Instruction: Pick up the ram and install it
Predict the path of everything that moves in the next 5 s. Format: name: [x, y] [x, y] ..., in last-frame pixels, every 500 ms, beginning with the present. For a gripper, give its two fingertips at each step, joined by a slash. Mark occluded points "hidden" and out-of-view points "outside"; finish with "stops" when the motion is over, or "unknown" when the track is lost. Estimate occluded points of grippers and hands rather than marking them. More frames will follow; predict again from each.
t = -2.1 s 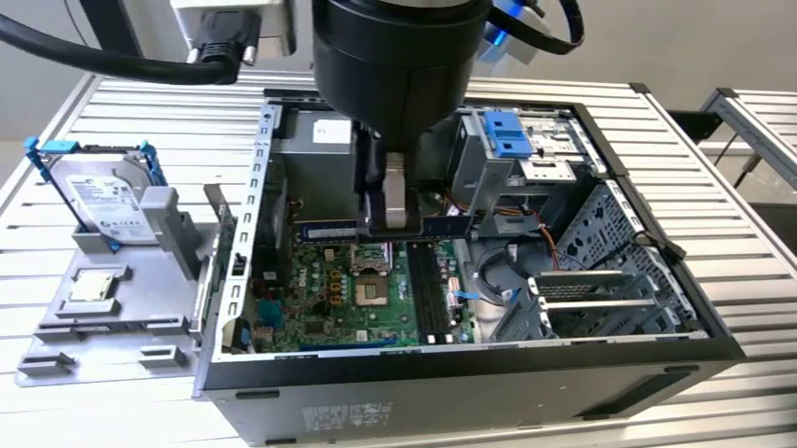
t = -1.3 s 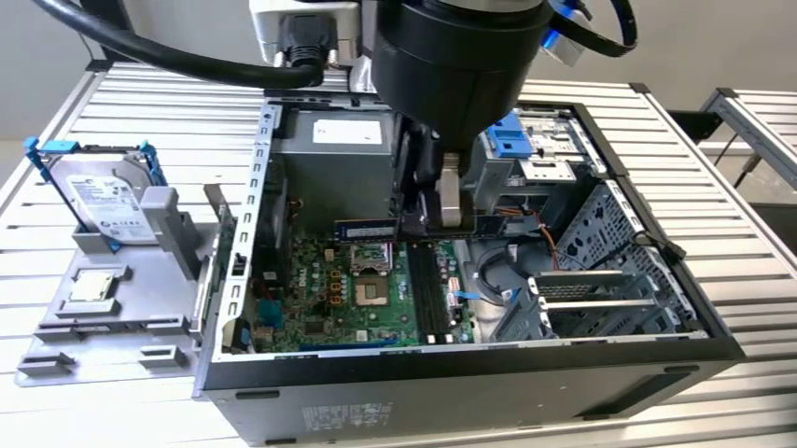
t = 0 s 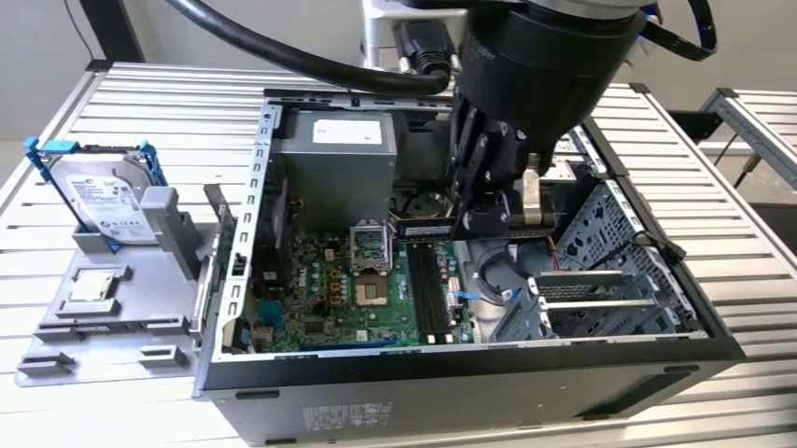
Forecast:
blue RAM stick: [478, 227] [491, 227] [493, 227] [488, 215] [482, 200] [476, 181] [470, 164] [468, 157] [466, 150] [464, 143] [462, 137]
black two-finger gripper: [472, 231]/[472, 224] [484, 231]/[484, 224] [486, 231]/[486, 224] [480, 220]/[480, 212] [474, 205]/[474, 198] [468, 186]/[468, 179] [463, 169]/[463, 163] [461, 162]/[461, 156] [458, 155]/[458, 149] [456, 148]/[456, 141] [455, 142]/[455, 136]

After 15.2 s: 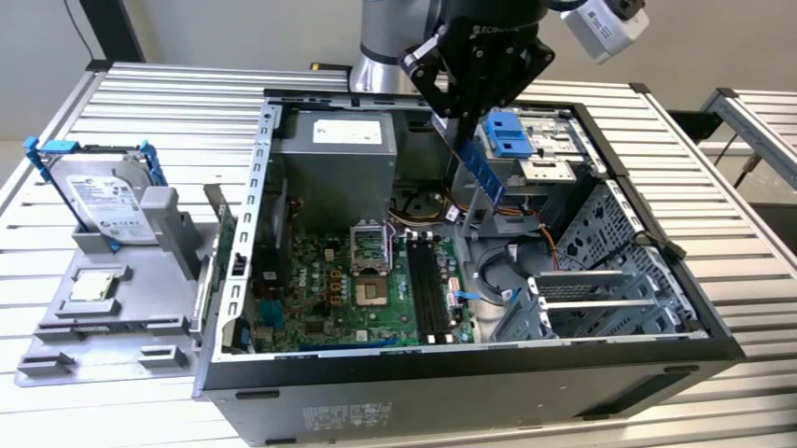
blue RAM stick: [467, 153] [466, 154] [466, 154] [466, 155] [469, 157] [473, 158] [479, 160] [484, 164] [487, 169] [489, 174] [488, 181]
black two-finger gripper: [456, 147]/[463, 143] [456, 147]/[463, 144] [456, 147]/[463, 145] [456, 148]/[463, 145] [460, 149]/[467, 147] [465, 151]/[472, 149] [470, 154]/[478, 151] [475, 157]/[482, 155] [478, 162]/[486, 160] [480, 168]/[488, 166] [479, 174]/[486, 172]

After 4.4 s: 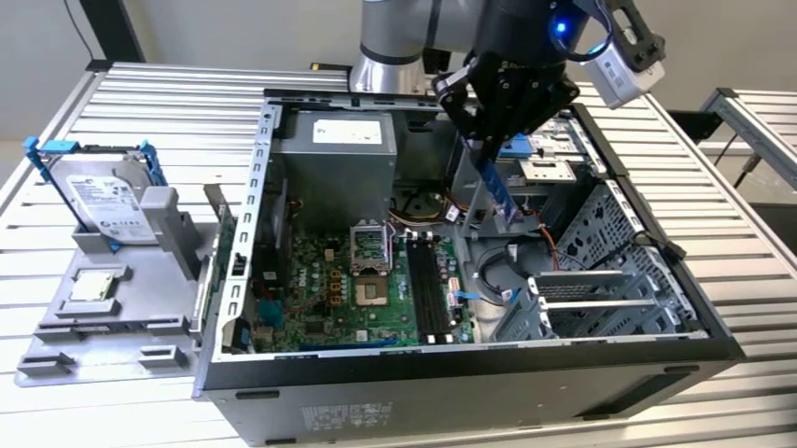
blue RAM stick: [489, 173] [488, 180] [486, 186] [485, 193] [483, 198] [482, 204] [480, 209] [479, 214] [479, 219] [479, 224] [477, 229]
black two-finger gripper: [481, 167]/[488, 164] [479, 173]/[487, 170] [478, 179]/[485, 177] [476, 185]/[483, 183] [474, 191]/[482, 188] [473, 196]/[480, 194] [472, 201]/[479, 199] [471, 206]/[478, 203] [471, 210]/[478, 208] [470, 216]/[477, 213] [469, 221]/[476, 218]

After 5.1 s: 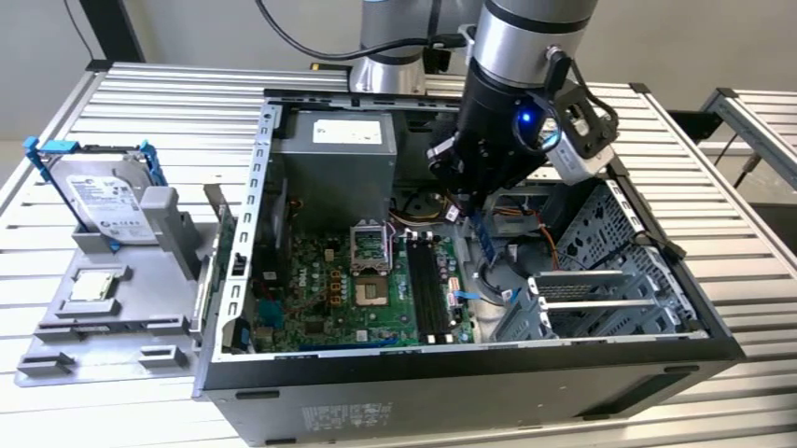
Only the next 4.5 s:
blue RAM stick: [477, 230] [474, 235] [470, 239] [466, 244] [461, 248] [457, 252] [453, 257] [449, 262] [446, 266] [445, 269]
black two-finger gripper: [468, 221]/[476, 219] [466, 226]/[474, 223] [463, 231]/[471, 229] [460, 235]/[467, 234] [456, 239]/[463, 238] [452, 244]/[459, 243] [448, 248]/[455, 247] [444, 253]/[452, 252] [441, 258]/[449, 256] [440, 261]/[447, 259]

